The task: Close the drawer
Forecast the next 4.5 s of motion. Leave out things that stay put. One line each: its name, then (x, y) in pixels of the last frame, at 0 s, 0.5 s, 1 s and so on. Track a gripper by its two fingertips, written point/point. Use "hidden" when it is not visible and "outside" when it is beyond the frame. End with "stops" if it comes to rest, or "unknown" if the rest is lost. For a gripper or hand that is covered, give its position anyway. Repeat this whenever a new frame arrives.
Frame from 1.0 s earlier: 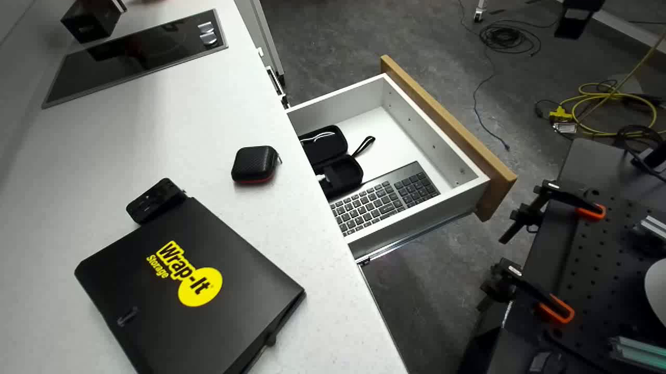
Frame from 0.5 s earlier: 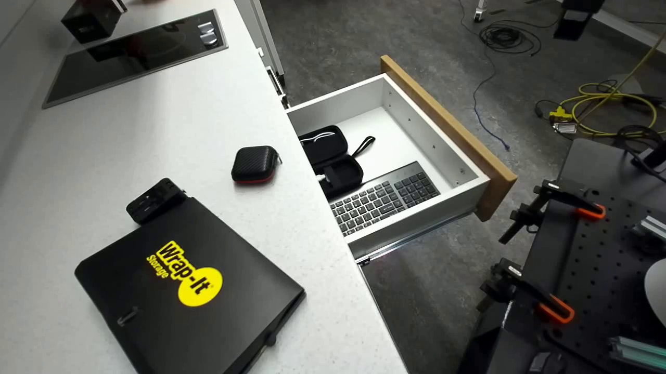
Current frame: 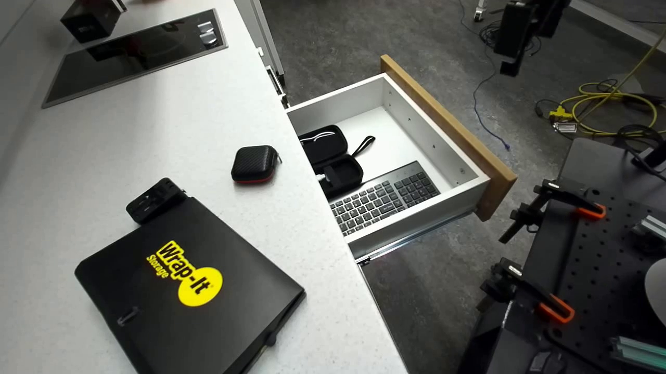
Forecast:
white drawer with wooden front: (387, 158) (387, 158) (387, 158) (385, 159) (350, 172) (315, 186) (289, 196) (277, 202) (264, 207) (257, 210)
black robot gripper: (509, 73)/(546, 35) (480, 83)/(517, 55) (472, 85)/(511, 59) (460, 90)/(503, 66) (419, 111)/(460, 91) (378, 132)/(418, 116) (349, 148)/(387, 135) (336, 155)/(373, 144) (323, 163)/(359, 153) (316, 167)/(352, 158)

